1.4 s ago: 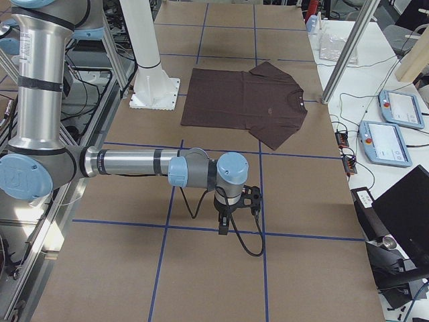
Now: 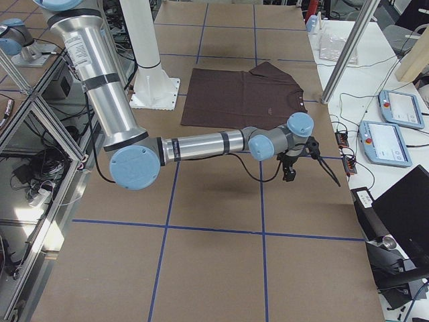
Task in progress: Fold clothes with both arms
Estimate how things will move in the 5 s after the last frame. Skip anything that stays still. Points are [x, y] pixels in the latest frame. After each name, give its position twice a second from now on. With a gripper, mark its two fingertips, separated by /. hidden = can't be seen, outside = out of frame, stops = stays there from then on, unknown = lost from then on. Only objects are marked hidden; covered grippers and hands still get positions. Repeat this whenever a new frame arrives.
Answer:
robot's left gripper: outside outside outside outside outside outside outside outside outside outside/[271, 3] [274, 27]/[273, 32]
robot's right gripper: [278, 161]/[284, 180] [286, 132]/[290, 147] [279, 133]/[281, 147] [276, 137]/[277, 149] [275, 141]/[276, 150] [276, 145]/[276, 145] [280, 130]/[280, 130] [277, 107]/[277, 107] [273, 102]/[273, 102] [271, 97]/[273, 105] [268, 98]/[268, 111]

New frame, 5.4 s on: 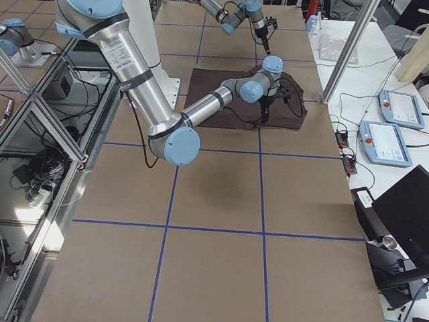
robot's left gripper: [268, 48]/[269, 54] [268, 55]/[269, 61] [265, 59]/[266, 65] [265, 60]/[266, 66] [266, 61]/[266, 66] [267, 64]/[267, 66] [271, 66]/[271, 66] [273, 75]/[273, 75] [270, 83]/[270, 84] [267, 81]/[269, 85] [255, 67]/[255, 73]
robot's right gripper: [262, 108]/[263, 122] [261, 109]/[262, 123] [261, 110]/[262, 123] [261, 110]/[262, 124] [261, 110]/[262, 124] [261, 111]/[262, 125] [260, 112]/[261, 126] [259, 114]/[260, 128] [259, 115]/[260, 128] [258, 113]/[259, 126] [238, 107]/[237, 120]

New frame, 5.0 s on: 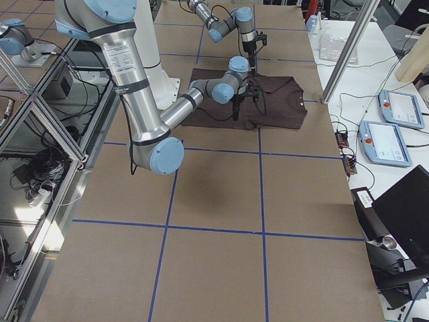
robot's left gripper: [254, 66]/[254, 72] [246, 55]/[244, 62] [245, 54]/[243, 61] [245, 54]/[243, 61] [245, 54]/[243, 61] [245, 54]/[243, 61] [245, 54]/[243, 61] [238, 54]/[238, 60] [217, 57]/[219, 63] [204, 63]/[206, 70] [198, 65]/[201, 72]
robot's right gripper: [236, 106]/[235, 120] [200, 108]/[196, 120] [187, 114]/[183, 126] [186, 114]/[182, 126] [186, 115]/[182, 127] [186, 120]/[184, 126] [185, 123]/[185, 124] [186, 122]/[186, 122] [189, 117]/[189, 117] stops

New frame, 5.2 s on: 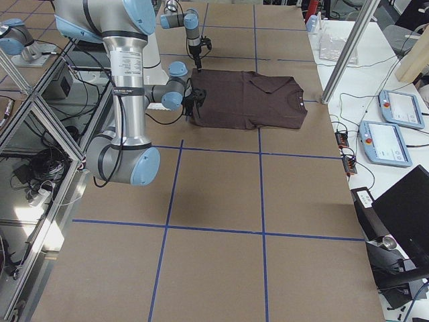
dark brown T-shirt: [244, 100] [244, 100] [245, 99] [244, 99] [243, 98] [239, 97] [226, 96] [230, 96] [237, 97] [243, 97] [247, 98]
robot's left gripper: [197, 66]/[200, 72] [195, 66]/[198, 73] [194, 68]/[196, 73] [193, 70]/[194, 72] [192, 67]/[192, 67] [189, 63]/[189, 63] [180, 55]/[180, 55] [183, 51]/[183, 51] [211, 50]/[211, 50] [236, 55]/[236, 56] [254, 62]/[254, 62]
robot's right gripper: [191, 115]/[191, 116] [192, 115]/[192, 116] [193, 115]/[193, 116] [194, 115]/[193, 116] [194, 114]/[194, 115] [190, 110]/[190, 110] [170, 103]/[170, 103] [179, 98]/[179, 98] [217, 98]/[217, 98] [241, 101]/[241, 102] [259, 106]/[259, 107]

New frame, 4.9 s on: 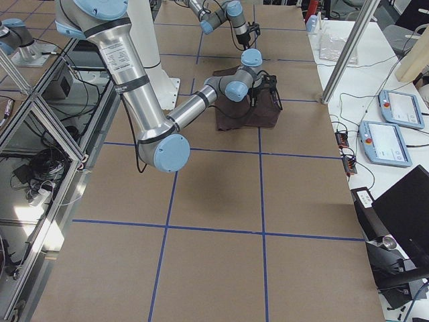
dark brown T-shirt: [247, 98] [247, 98] [248, 98] [249, 99] [249, 99] [249, 100] [247, 101] [237, 106] [226, 112] [217, 115] [210, 118]
robot's left gripper: [251, 60]/[251, 60] [259, 64]/[259, 64] [262, 65]/[262, 65] [264, 64]/[264, 66] [263, 59]/[266, 66] [264, 59]/[267, 66] [265, 59]/[267, 66] [265, 59]/[267, 66] [265, 59]/[268, 66] [263, 60]/[265, 66] [236, 67]/[239, 73]
robot's right gripper: [254, 105]/[254, 105] [271, 111]/[271, 111] [277, 111]/[277, 111] [276, 107]/[275, 113] [259, 105]/[257, 119] [236, 116]/[233, 129] [230, 119]/[228, 129] [226, 125]/[226, 125] [199, 129]/[199, 129] [161, 125]/[161, 125] [176, 105]/[174, 116]

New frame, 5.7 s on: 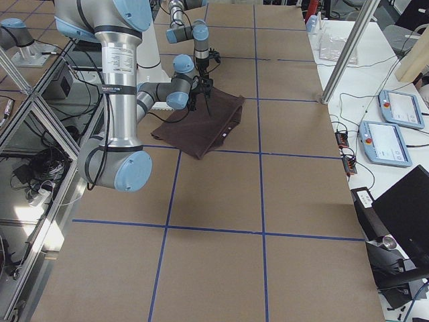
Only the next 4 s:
dark brown T-shirt: [200, 121] [205, 117] [210, 113] [217, 109] [228, 105] [240, 102] [247, 99] stops
robot's left gripper: [202, 80]/[206, 87] [203, 85]/[206, 89] [210, 84]/[210, 84] [238, 76]/[238, 76] [271, 75]/[271, 75] [281, 78]/[282, 80] [280, 73]/[282, 80] [269, 63]/[271, 70] [262, 57]/[264, 63]
robot's right gripper: [198, 94]/[194, 109] [199, 93]/[196, 108] [200, 93]/[196, 108] [200, 93]/[197, 109] [202, 95]/[199, 110] [205, 94]/[201, 109] [208, 99]/[204, 114] [214, 100]/[212, 111] [210, 104]/[211, 114]

